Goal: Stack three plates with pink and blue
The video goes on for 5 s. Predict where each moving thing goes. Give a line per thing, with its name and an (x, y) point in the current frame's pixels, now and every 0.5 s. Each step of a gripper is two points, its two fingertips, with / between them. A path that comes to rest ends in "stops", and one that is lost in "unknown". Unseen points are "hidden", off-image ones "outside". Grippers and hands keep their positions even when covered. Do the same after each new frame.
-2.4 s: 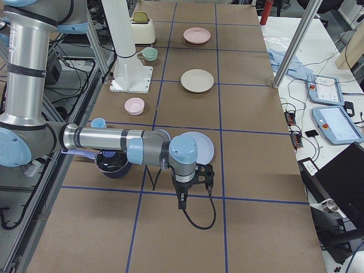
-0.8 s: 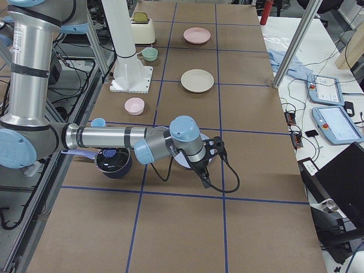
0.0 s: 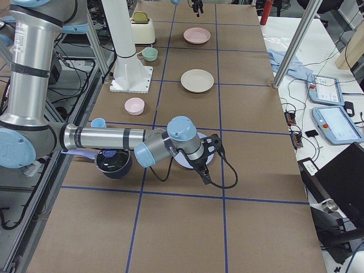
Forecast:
pink plate: (197, 35) (197, 35) (196, 36) (195, 37) (195, 37) (199, 35) (203, 35) (200, 58) (198, 74) (196, 78) (195, 79)
left gripper: (198, 16)/(202, 13) (197, 24)/(199, 21) (196, 29)/(197, 28) (196, 30)/(197, 29) (197, 30)/(198, 29) (201, 28)/(202, 27) (205, 28)/(206, 27) (201, 50)/(202, 48) (198, 65)/(199, 63) (196, 67)/(197, 66) (196, 64)/(198, 61)
right gripper: (207, 183)/(209, 177) (206, 186)/(208, 180) (205, 188)/(208, 182) (205, 188)/(208, 182) (205, 188)/(208, 182) (205, 188)/(207, 182) (205, 188)/(207, 183) (204, 189)/(207, 184) (204, 190)/(206, 184) (204, 190)/(206, 184) (203, 187)/(205, 181)

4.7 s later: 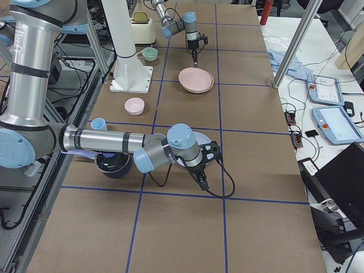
light blue plate: (193, 150) (193, 150) (193, 150) (193, 150) (193, 152) (192, 152) (195, 144) (201, 121) (202, 96) (203, 70) (200, 72)
left gripper: (196, 68)/(197, 67) (196, 61)/(198, 59) (197, 54)/(200, 51) (197, 47)/(201, 43) (197, 47)/(201, 42) (197, 47)/(201, 42) (199, 46)/(202, 41) (203, 38)/(205, 33) (209, 23)/(209, 18) (216, 7)/(214, 3) (216, 6)/(214, 2)
right gripper: (204, 190)/(206, 184) (202, 186)/(204, 179) (199, 181)/(201, 174) (197, 177)/(198, 168) (191, 179)/(195, 170) (191, 177)/(194, 170) (194, 168)/(196, 163) (198, 142)/(201, 137) (197, 115)/(200, 110) (196, 87)/(199, 83) (193, 86)/(196, 83)

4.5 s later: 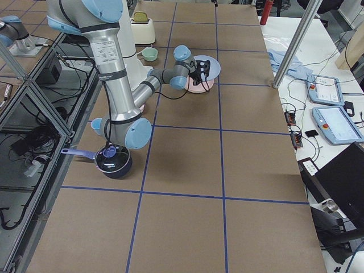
light blue plate: (203, 68) (200, 73) (197, 77) stops
right gripper: (196, 85)/(198, 81) (193, 86)/(196, 83) (190, 87)/(193, 85) (199, 91)/(201, 88) (211, 95)/(213, 91) (223, 107)/(225, 102) (231, 151)/(237, 148) (206, 192)/(210, 187) (194, 210)/(197, 204) (190, 213)/(194, 207) (189, 214)/(192, 208)

